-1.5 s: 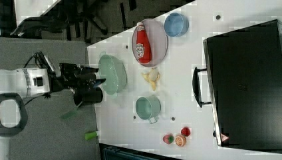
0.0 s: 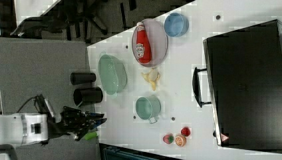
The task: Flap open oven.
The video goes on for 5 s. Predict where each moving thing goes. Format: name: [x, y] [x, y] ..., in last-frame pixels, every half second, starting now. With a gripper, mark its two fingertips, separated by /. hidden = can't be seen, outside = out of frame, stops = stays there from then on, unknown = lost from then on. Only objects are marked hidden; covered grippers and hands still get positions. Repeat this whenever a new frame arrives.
oven door with black handle: [211, 87] [211, 87] [211, 87] [211, 87] [211, 87] [211, 87] [211, 87] [208, 87] [203, 86] [199, 85] [200, 85]
robot gripper: [104, 115]/[107, 119] [124, 107]/[127, 110] [155, 100]/[159, 102] [182, 94]/[185, 96] [193, 92]/[196, 94] [200, 91]/[202, 92] [207, 90]/[209, 91] [204, 88]/[205, 90] [196, 87]/[197, 88] [188, 86]/[189, 87] [190, 89]/[191, 90]

